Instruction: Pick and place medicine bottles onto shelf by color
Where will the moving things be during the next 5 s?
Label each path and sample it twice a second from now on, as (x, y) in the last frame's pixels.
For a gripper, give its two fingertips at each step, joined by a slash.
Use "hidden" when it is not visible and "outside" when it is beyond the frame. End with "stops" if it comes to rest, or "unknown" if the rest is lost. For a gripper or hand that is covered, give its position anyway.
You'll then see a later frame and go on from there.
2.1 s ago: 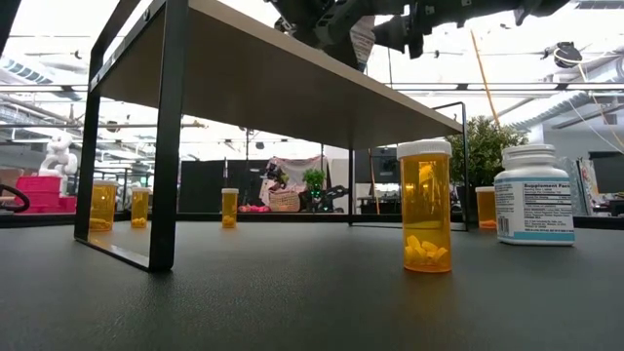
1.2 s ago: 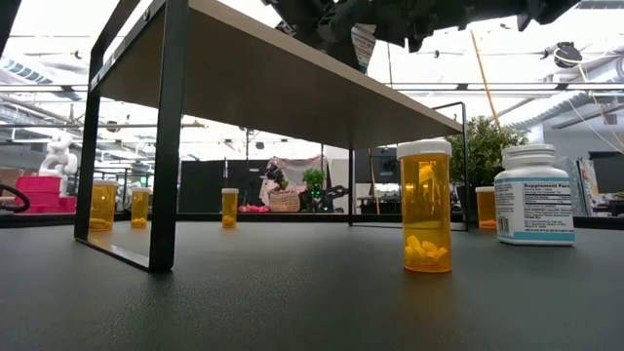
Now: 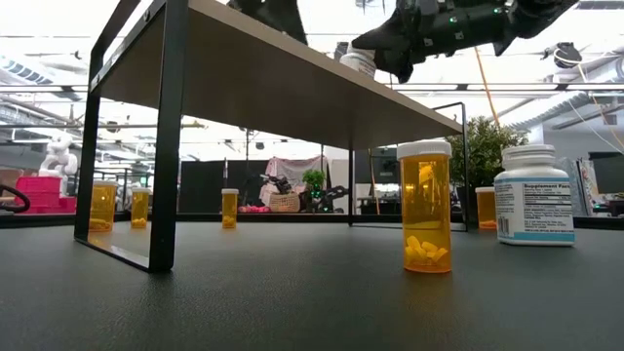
left gripper: (278, 47)/(308, 47) (266, 51)/(293, 49) (252, 55)/(278, 53) (253, 59)/(279, 57) (253, 59)/(279, 57) (253, 59)/(279, 57) (253, 59)/(279, 57) (249, 51)/(274, 48) (240, 38)/(267, 34) (221, 34)/(246, 31) (215, 29)/(240, 26)
right gripper: (351, 44)/(358, 55) (340, 50)/(348, 60) (338, 73)/(345, 80) (339, 78)/(346, 84) (338, 77)/(348, 84) (336, 76)/(349, 85) (336, 68)/(358, 81) (365, 45)/(387, 56) (412, 16)/(427, 19) (473, 79)/(483, 69) (498, 132)/(509, 118)

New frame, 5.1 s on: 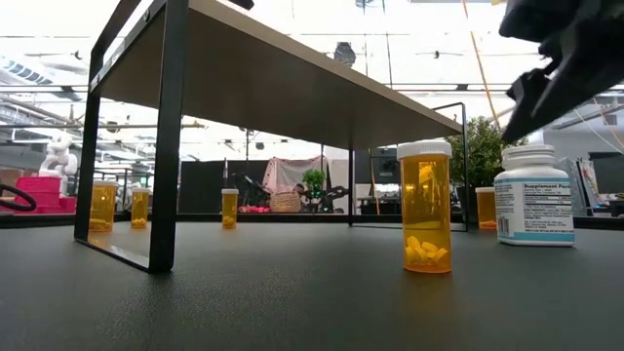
white supplement bottle with blue label: (533, 196) (533, 196) (535, 196) (516, 132) (472, 44) (421, 5) (385, 0) (372, 0) (371, 0) (370, 0) hidden
left gripper: (215, 27)/(240, 24) (216, 21)/(242, 20) (216, 21)/(242, 20) outside outside outside (371, 0)/(394, 7) (368, 2)/(389, 9) (367, 4)/(385, 11) (367, 2)/(385, 10) outside
right gripper: (501, 141)/(513, 127) (518, 150)/(501, 148) (543, 164)/(520, 150) (524, 92)/(512, 93) outside outside outside outside outside outside outside

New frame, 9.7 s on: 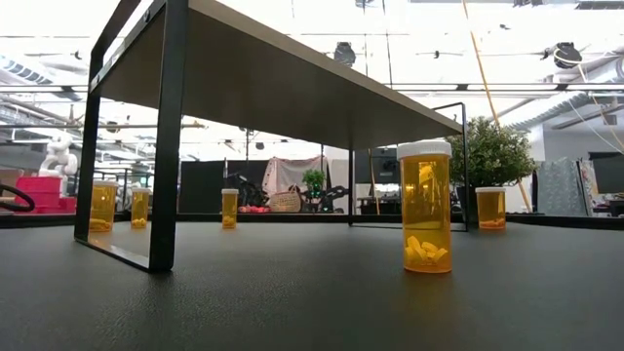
white supplement bottle with blue label: hidden (377, 1) (381, 34) (389, 64) (389, 79) (389, 83) (389, 86) stops
right gripper: outside outside (383, 1)/(389, 13) (387, 33)/(393, 45) (388, 50)/(394, 60) (387, 56)/(394, 66) (386, 62)/(393, 71) (386, 65)/(394, 75) (387, 60)/(398, 77) (391, 47)/(402, 55) (408, 35)/(415, 15)

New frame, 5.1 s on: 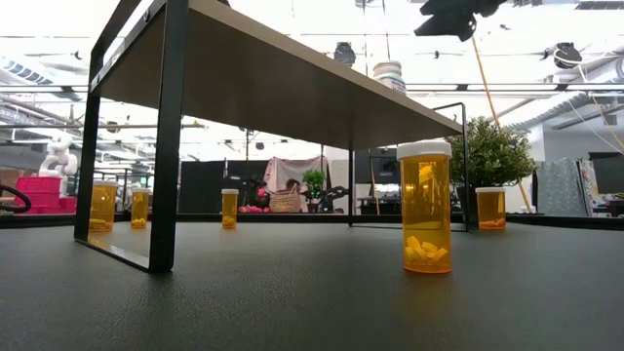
left gripper: outside outside (148, 47)/(174, 45) (109, 82)/(138, 80) (100, 123)/(119, 119) (91, 152)/(113, 147) (88, 180)/(113, 176) (87, 191)/(114, 188) (88, 198)/(115, 200) (89, 194)/(115, 198) (94, 180)/(121, 189)
right gripper: (414, 32)/(421, 11) (434, 30)/(448, 7) (449, 26)/(458, 28) (453, 15)/(461, 20) (464, 5)/(470, 9) (460, 8)/(466, 12) stops

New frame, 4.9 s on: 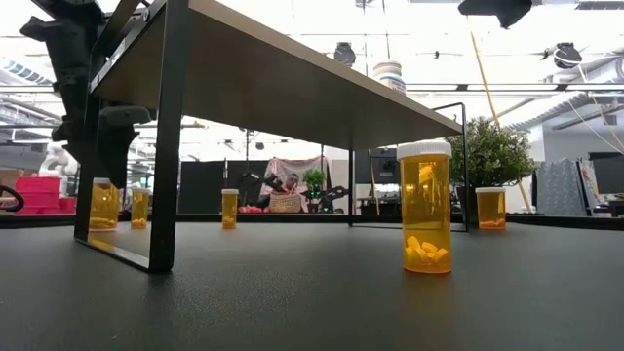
amber pill bottle with white cap: (104, 204) (103, 205) (102, 205) (101, 206) (107, 191) (121, 155) (142, 105) hidden hidden hidden hidden
left gripper: (95, 179)/(121, 189) (94, 180)/(120, 189) (91, 188)/(114, 193) (90, 192)/(111, 195) (95, 176)/(117, 180) (109, 137)/(132, 143) (130, 87)/(153, 93) (207, 37)/(230, 39) (255, 51)/(277, 51) (271, 61)/(293, 61) (287, 71)/(309, 72)
right gripper: (458, 9)/(465, 14) (458, 9)/(465, 14) (458, 9)/(465, 14) (458, 9)/(465, 14) (459, 9)/(465, 14) (459, 11)/(466, 16) (460, 13)/(467, 18) (460, 13)/(467, 18) (462, 17)/(469, 21) stops

